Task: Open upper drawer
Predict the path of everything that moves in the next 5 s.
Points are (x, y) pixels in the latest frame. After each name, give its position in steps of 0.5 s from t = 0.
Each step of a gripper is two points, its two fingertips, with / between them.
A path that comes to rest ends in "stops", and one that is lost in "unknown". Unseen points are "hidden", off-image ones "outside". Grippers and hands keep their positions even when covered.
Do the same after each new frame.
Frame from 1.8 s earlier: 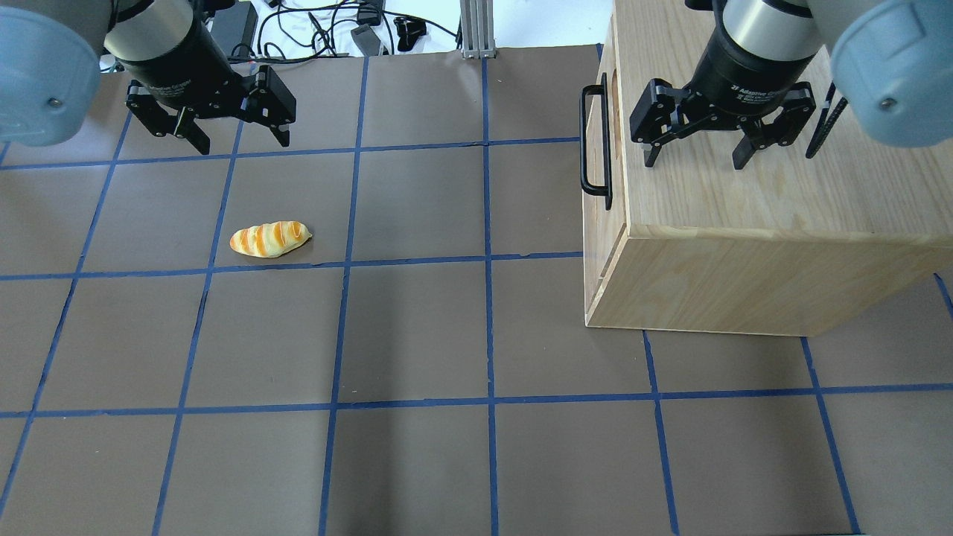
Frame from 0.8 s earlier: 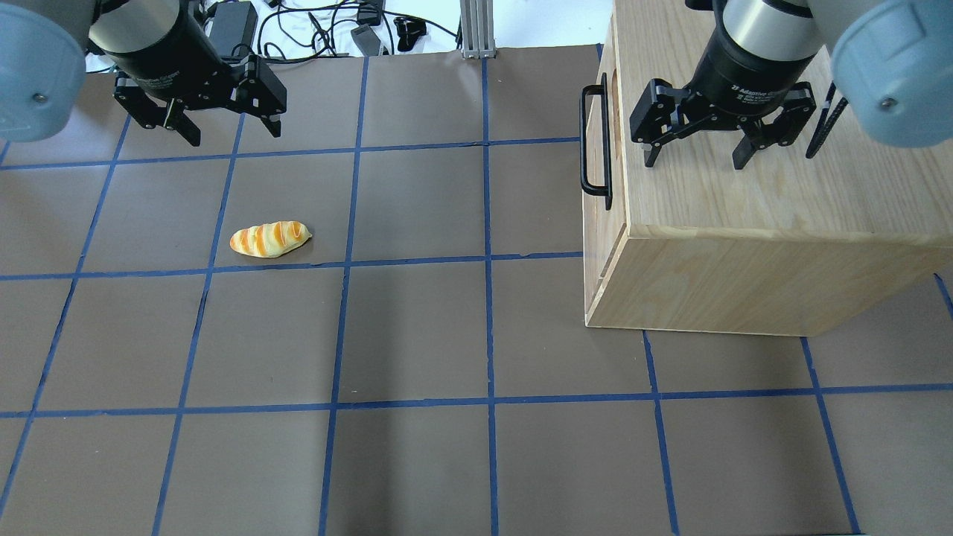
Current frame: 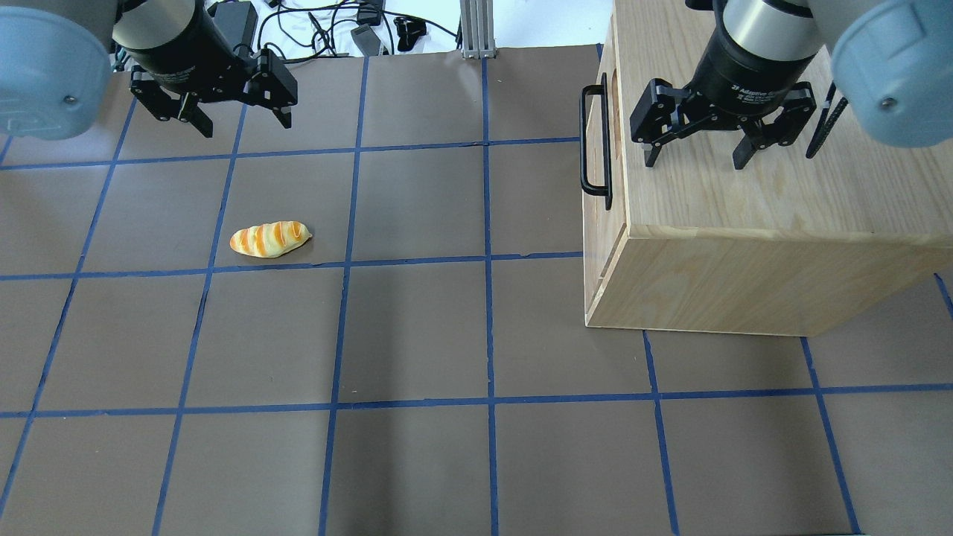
robot's left gripper: (214, 132)/(286, 123) (277, 133)/(347, 124) (357, 129)/(423, 114) (438, 128)/(502, 107) (479, 136)/(542, 118) (500, 147)/(564, 130) (512, 153)/(577, 136) (516, 155)/(581, 139) (516, 158)/(580, 143) (520, 156)/(585, 139) (525, 156)/(590, 139)

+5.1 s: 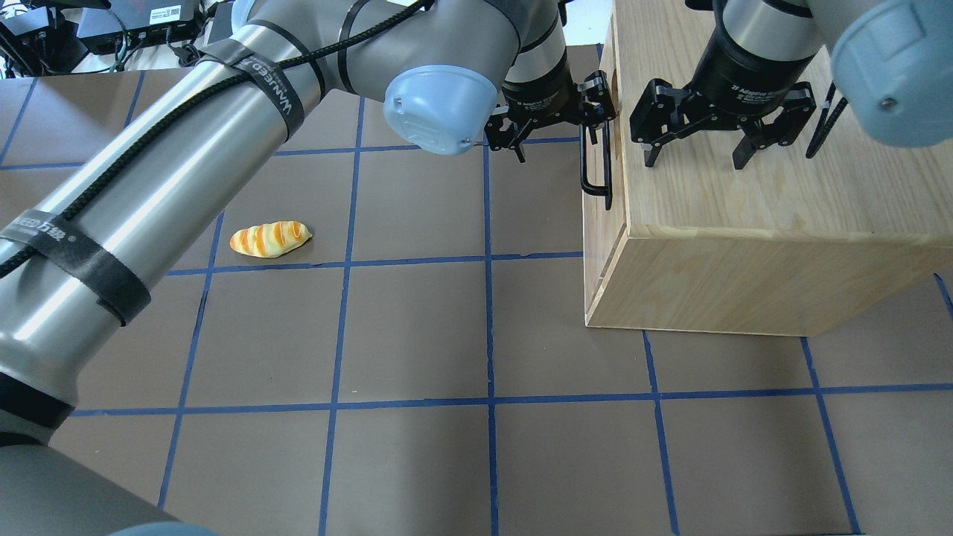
wooden drawer with black handle: (679, 146) (675, 146) (669, 146) (659, 146) (649, 146) (637, 146) (623, 146) (607, 146) (588, 146) (568, 143) (557, 144)
robot's left gripper: (525, 156)/(590, 140) (522, 160)/(586, 145) (509, 156)/(572, 142) (499, 153)/(563, 141) (492, 152)/(555, 140) (482, 149)/(545, 139) (468, 144)/(531, 133) (455, 139)/(517, 128) (435, 139)/(496, 128) (416, 134)/(477, 124) (406, 134)/(467, 123)

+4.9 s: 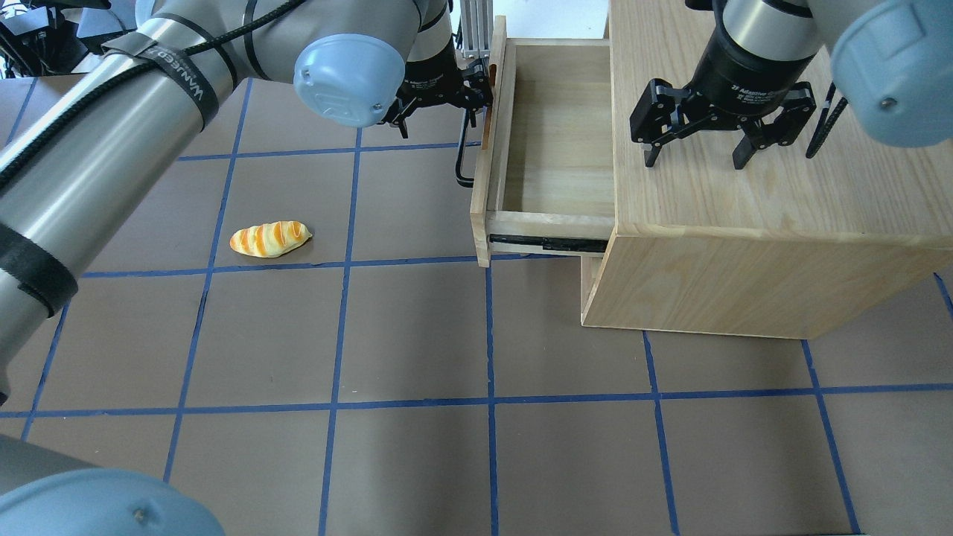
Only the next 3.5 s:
robot's left gripper: (408, 133)/(469, 123) (401, 136)/(463, 126) (397, 135)/(461, 124) (388, 124)/(454, 112) (337, 99)/(406, 86) (251, 81)/(324, 73) (206, 97)/(280, 92) (200, 114)/(275, 110)

